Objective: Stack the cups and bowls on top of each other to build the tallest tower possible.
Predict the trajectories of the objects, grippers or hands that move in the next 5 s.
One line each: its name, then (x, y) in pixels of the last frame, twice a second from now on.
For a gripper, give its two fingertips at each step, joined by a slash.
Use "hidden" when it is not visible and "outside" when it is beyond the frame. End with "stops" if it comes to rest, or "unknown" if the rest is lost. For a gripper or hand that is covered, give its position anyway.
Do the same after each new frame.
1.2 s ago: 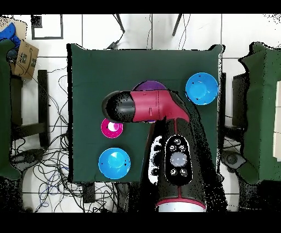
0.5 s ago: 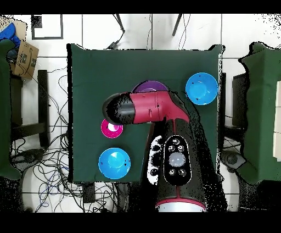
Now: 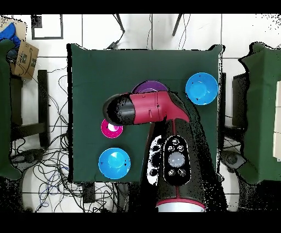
gripper: (142, 102)/(142, 102) (139, 100)/(148, 104) (140, 99)/(148, 103) (138, 96)/(147, 100) (138, 93)/(147, 98) (138, 93)/(147, 98) (138, 97)/(147, 102) (138, 102)/(147, 107) (137, 100)/(146, 105) (125, 95)/(134, 100) (103, 97)/(112, 101)

